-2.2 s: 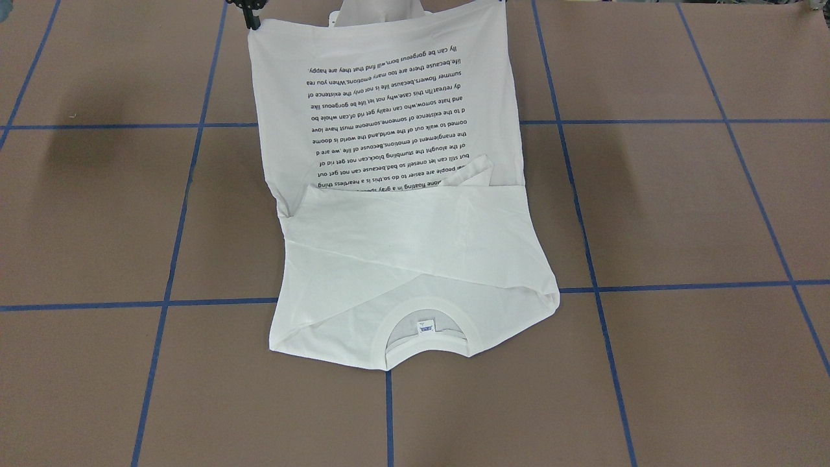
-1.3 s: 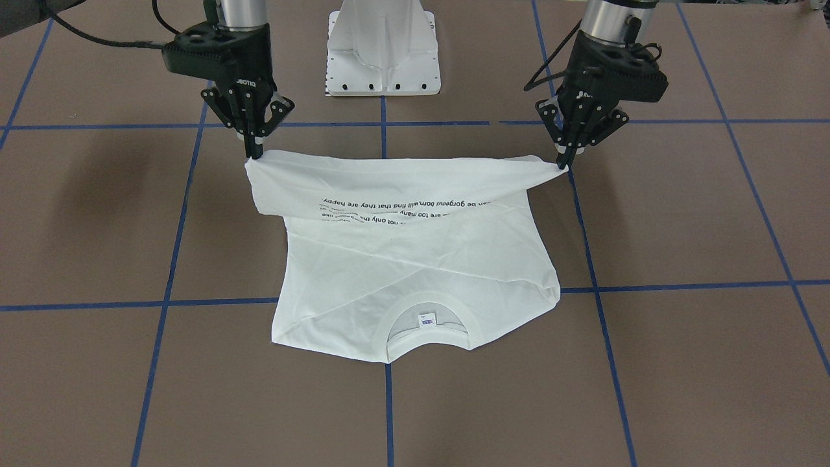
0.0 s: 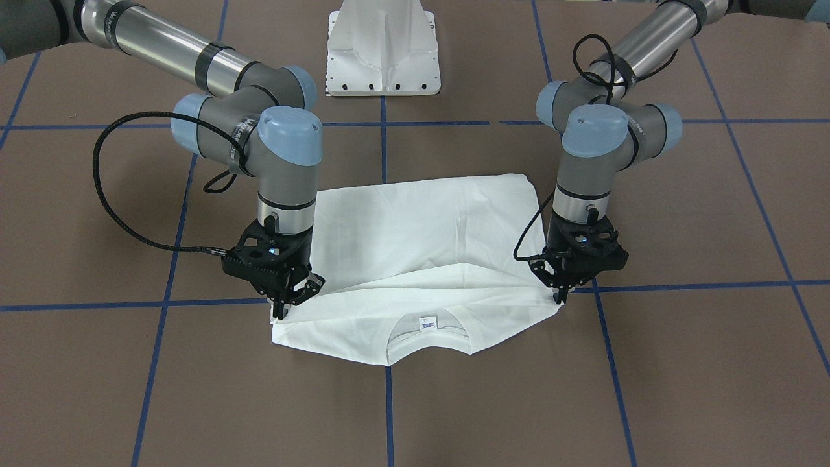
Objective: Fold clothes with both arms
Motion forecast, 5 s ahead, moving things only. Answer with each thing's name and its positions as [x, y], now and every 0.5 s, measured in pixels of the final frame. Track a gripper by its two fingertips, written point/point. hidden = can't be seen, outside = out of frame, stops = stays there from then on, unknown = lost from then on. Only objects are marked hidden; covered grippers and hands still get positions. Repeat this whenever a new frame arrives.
white printed T-shirt: [415, 267] [415, 267] [415, 267] [415, 267] [415, 267] [415, 267] [415, 267] [425, 271] [445, 278] [464, 284] [481, 301]
robot's left gripper: [561, 301]/[560, 301] [563, 300]/[556, 300] [584, 255]/[543, 246] [568, 212]/[527, 201] [541, 195]/[503, 185] [539, 193]/[500, 182] [526, 189]/[489, 178] [515, 192]/[501, 188] [527, 193]/[526, 193] [595, 246]/[594, 246] [631, 366]/[630, 366]
robot's right gripper: [281, 318]/[280, 318] [288, 321]/[271, 317] [282, 292]/[230, 284] [282, 280]/[228, 273] [283, 279]/[229, 273] [286, 277]/[231, 272] [287, 276]/[233, 271] [287, 276]/[233, 271] [288, 276]/[234, 271] [295, 272]/[241, 268] [307, 264]/[254, 261]

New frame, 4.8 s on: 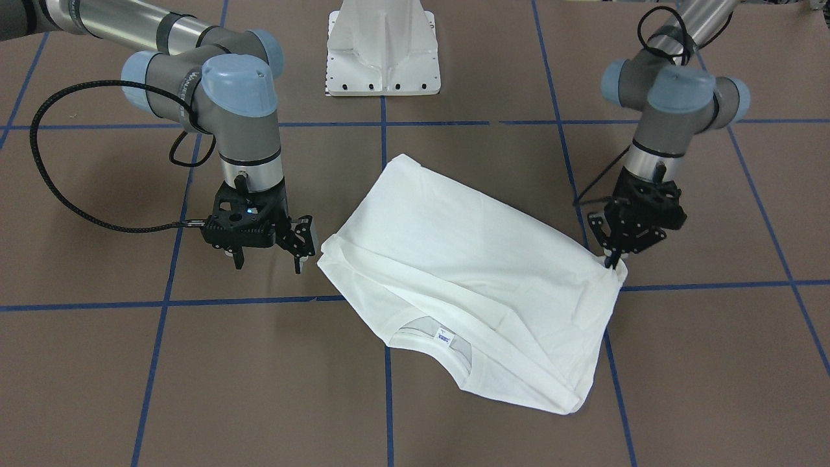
white printed T-shirt: [475, 288] [489, 317] [499, 337] stops
robot's left gripper: [628, 312]/[626, 312] [616, 403]/[615, 403] [628, 375]/[597, 364] [653, 359]/[597, 338] stops
robot's right gripper: [302, 268]/[249, 264] [313, 260]/[260, 257] [356, 247]/[306, 242] [403, 261]/[360, 248] [426, 266]/[385, 252] [423, 261]/[383, 248] [416, 255]/[378, 243] [410, 246]/[374, 235] [408, 243]/[377, 233] [405, 241]/[383, 234] [394, 238]/[394, 237]

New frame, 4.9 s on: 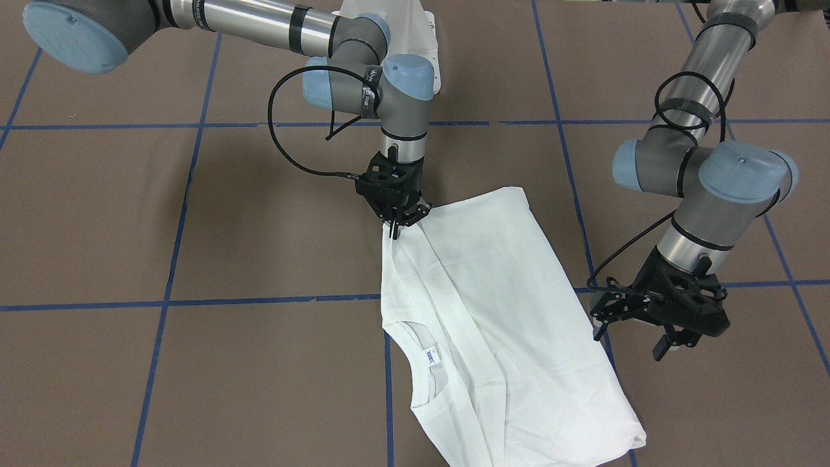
robot's left gripper: [653, 355]/[598, 337] [652, 355]/[597, 337] [652, 355]/[597, 337] [653, 354]/[598, 336] [665, 341]/[612, 323] [676, 327]/[623, 312] [682, 321]/[630, 307] stops
robot's right gripper: [395, 238]/[394, 237] [392, 231]/[391, 230] [406, 230]/[371, 223] [422, 224]/[375, 219] [430, 225]/[388, 229] [419, 229]/[388, 238] [417, 230]/[400, 236] [420, 232]/[404, 238] [422, 231]/[414, 234] [416, 237]/[416, 237] [385, 243]/[385, 243]

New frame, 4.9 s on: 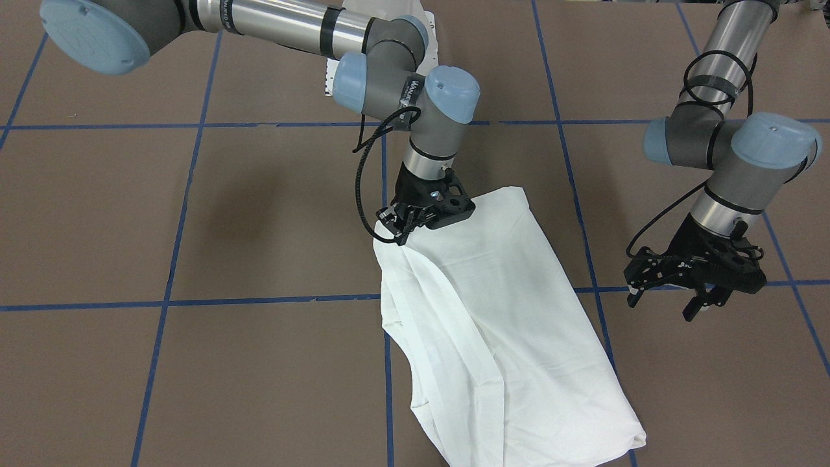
white printed T-shirt: [498, 336] [489, 331] [485, 330] [485, 330] [485, 330] [485, 330] [485, 330] [483, 329] [478, 327] [472, 324] [462, 317]
robot's right gripper: [393, 243]/[393, 243] [357, 239]/[357, 239] [375, 238]/[352, 242] [395, 222]/[351, 227] [394, 216]/[361, 207] [393, 219]/[367, 208] [401, 221]/[378, 211] [399, 224]/[381, 217] [390, 225]/[388, 224] [378, 231]/[378, 231] [364, 195]/[363, 194]

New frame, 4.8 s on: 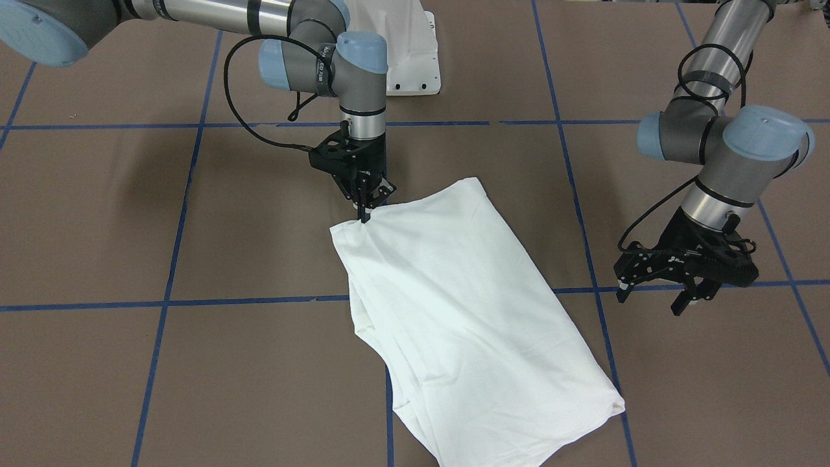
white printed T-shirt: [468, 323] [454, 309] [441, 296] [441, 296] [441, 296] [441, 296] [441, 296] [441, 296] [441, 296] [441, 295] [433, 262]
robot's left gripper: [672, 311]/[621, 299] [667, 309]/[617, 296] [603, 255]/[557, 245] [523, 168]/[485, 168] [498, 149]/[468, 156] [494, 147]/[468, 155] [489, 150]/[467, 156] [485, 153]/[467, 158] [483, 155]/[466, 159] [474, 158]/[473, 158] [467, 136]/[466, 136]
robot's right gripper: [365, 221]/[364, 221] [369, 168]/[368, 168] [370, 162]/[369, 162] [369, 163]/[369, 163] [369, 164]/[368, 164] [369, 164]/[368, 164] [369, 164]/[368, 164] [369, 164]/[368, 164] [369, 164]/[368, 164] [369, 164]/[368, 164] [363, 147]/[362, 147]

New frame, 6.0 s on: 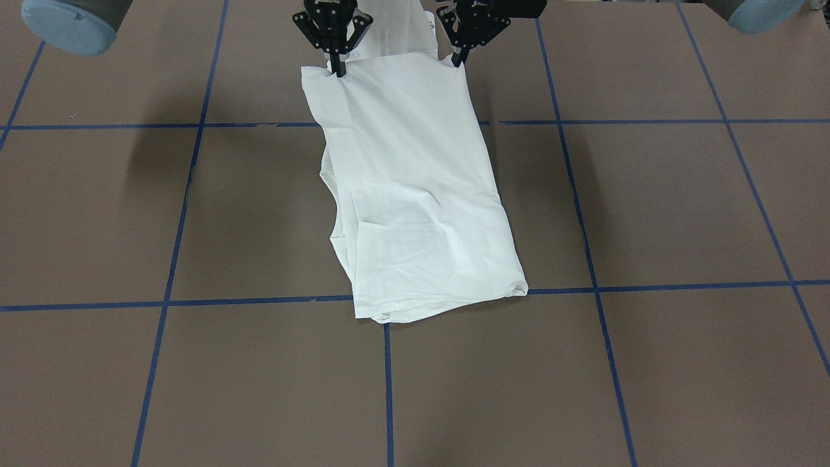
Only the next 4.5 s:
white printed T-shirt: [416, 192] [424, 219] [431, 246] [434, 258] stops
robot's left gripper: [464, 86]/[463, 86] [495, 147]/[494, 147] [512, 234]/[511, 234] [517, 283]/[516, 283] [521, 290]/[517, 291] [576, 285]/[530, 282] [601, 282]/[548, 276] stops
robot's right gripper: [350, 101]/[349, 101] [366, 179]/[365, 179] [384, 241]/[383, 241] [392, 273]/[392, 272] [396, 284]/[391, 283] [422, 283]/[385, 278] [447, 245]/[400, 239] [438, 235]/[395, 227] [437, 227]/[405, 221] [418, 227]/[418, 227]

